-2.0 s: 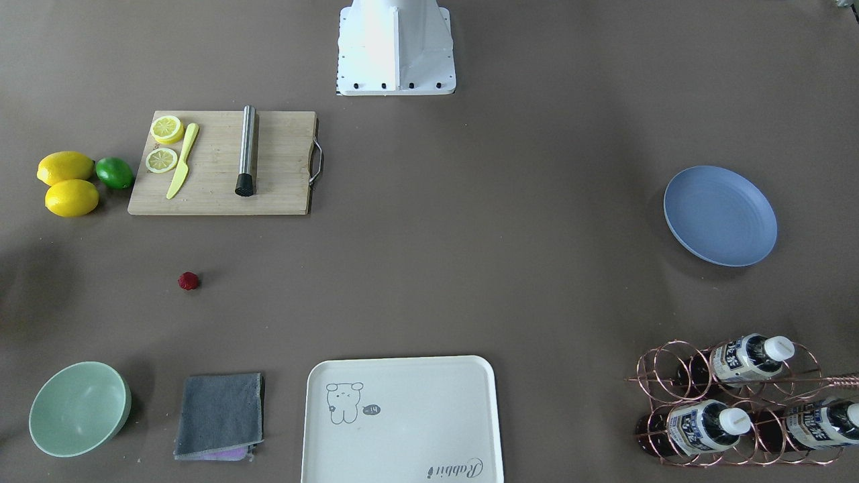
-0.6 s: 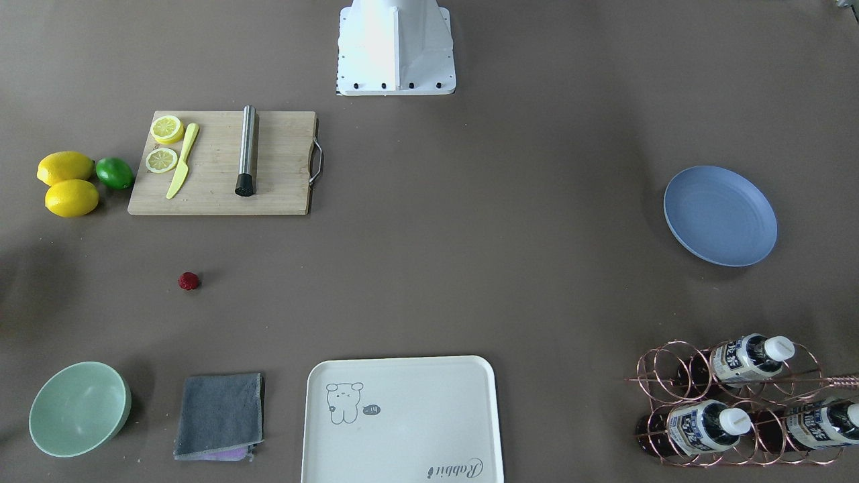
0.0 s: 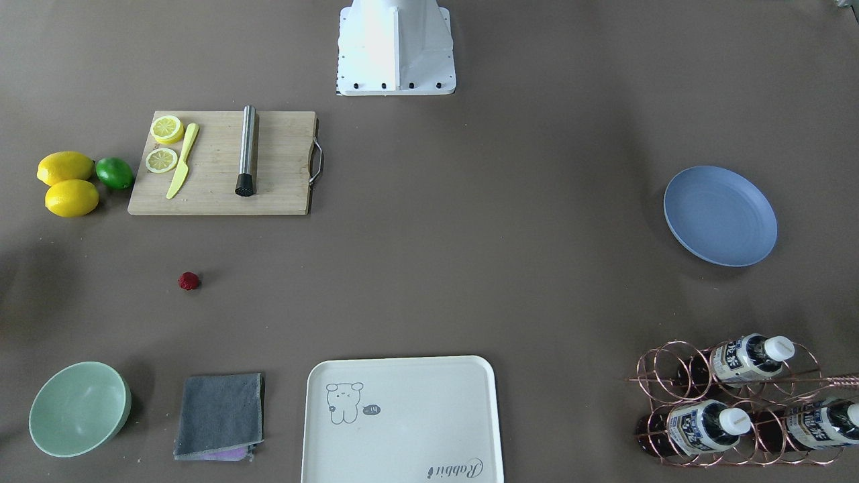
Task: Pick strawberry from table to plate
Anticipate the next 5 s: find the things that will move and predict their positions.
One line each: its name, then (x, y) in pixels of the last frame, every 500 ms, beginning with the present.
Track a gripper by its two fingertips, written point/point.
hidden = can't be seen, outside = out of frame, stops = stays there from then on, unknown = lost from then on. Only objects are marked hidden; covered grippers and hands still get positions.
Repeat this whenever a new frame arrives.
blue plate: (721, 216) (721, 216) (721, 216) (721, 216) (721, 216) (717, 215) (714, 214) (711, 213) (639, 215) (566, 218) (511, 216)
robot's left gripper: outside outside/(840, 207) (833, 223)/(790, 215) (811, 229)/(773, 220) (790, 229)/(761, 220) (781, 228)/(758, 221) (774, 227)/(755, 221) (759, 223)/(757, 222) (723, 217)/(722, 216) (631, 215)/(630, 214) (546, 208)/(544, 208)
robot's right gripper: outside outside outside (9, 258)/outside (14, 258)/outside (16, 257)/outside (16, 256)/outside (18, 255)/outside (64, 254)/(4, 264) (117, 254)/(59, 267) (169, 273)/(116, 284)

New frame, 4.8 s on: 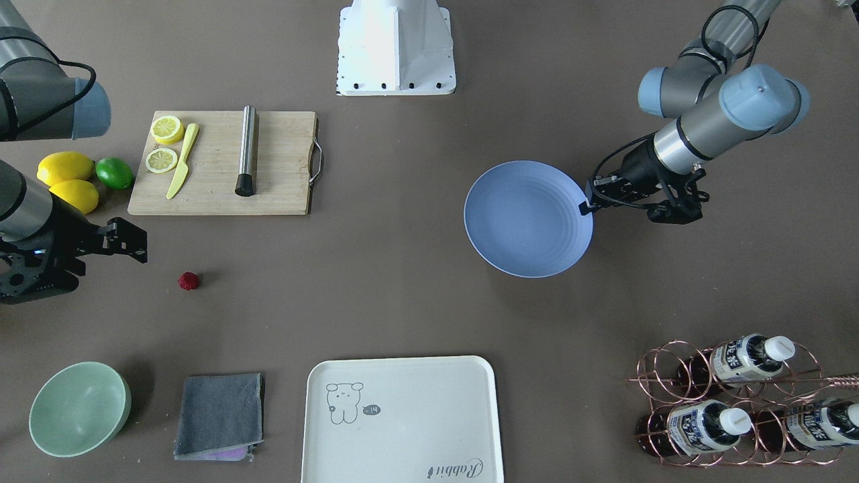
blue plate: (529, 219) (493, 212) (456, 206) (434, 200) (425, 198) (416, 200) (407, 201) stops
red strawberry: (189, 280) (189, 280) (189, 280) (189, 280) (193, 281) (204, 282) (215, 284) (242, 275) (309, 241) (376, 207) (393, 198)
robot's left gripper: (581, 212)/(580, 212) (517, 204)/(515, 204) (496, 197)/(494, 197) (487, 193)/(486, 193) (479, 189)/(477, 189) (466, 190)/(464, 189) (458, 191)/(456, 190) (462, 194)/(447, 193) (522, 214)/(489, 212) (586, 233)/(549, 229) (625, 242)/(585, 236)
robot's right gripper: (145, 258)/(88, 271) (184, 280)/(133, 291) (211, 276)/(165, 284) (214, 276)/(174, 284) (210, 278)/(184, 283) (207, 279)/(190, 282) (214, 280)/(197, 284) (252, 281)/(235, 284) (331, 245)/(314, 248) (393, 205)/(377, 207) (405, 193)/(389, 195)

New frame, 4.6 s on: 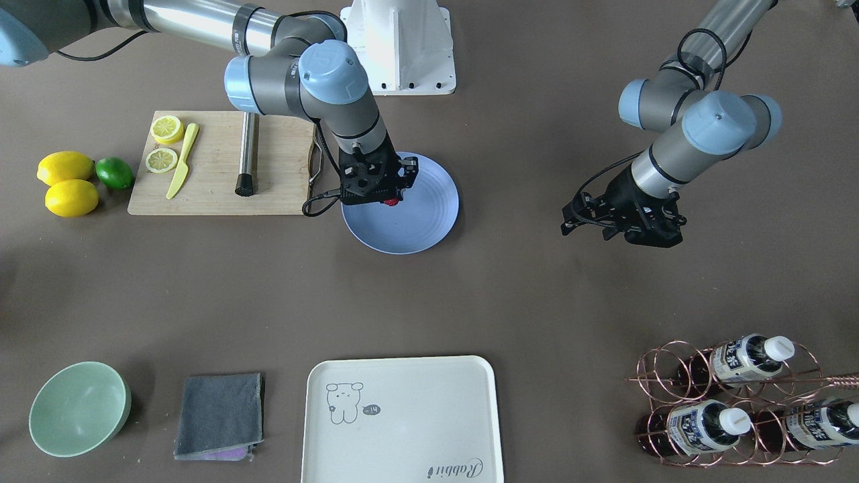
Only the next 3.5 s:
robot's left gripper: (600, 236)/(562, 232) (626, 242)/(587, 237) (641, 245)/(601, 241) (711, 258)/(666, 251) (814, 255)/(764, 247) outside/(841, 226) outside/(847, 216) outside/(842, 214)
robot's right gripper: (400, 199)/(384, 201) (404, 195)/(388, 197) (405, 201)/(374, 205) (341, 237)/(292, 244) (182, 272)/(129, 285) (40, 272)/outside outside outside

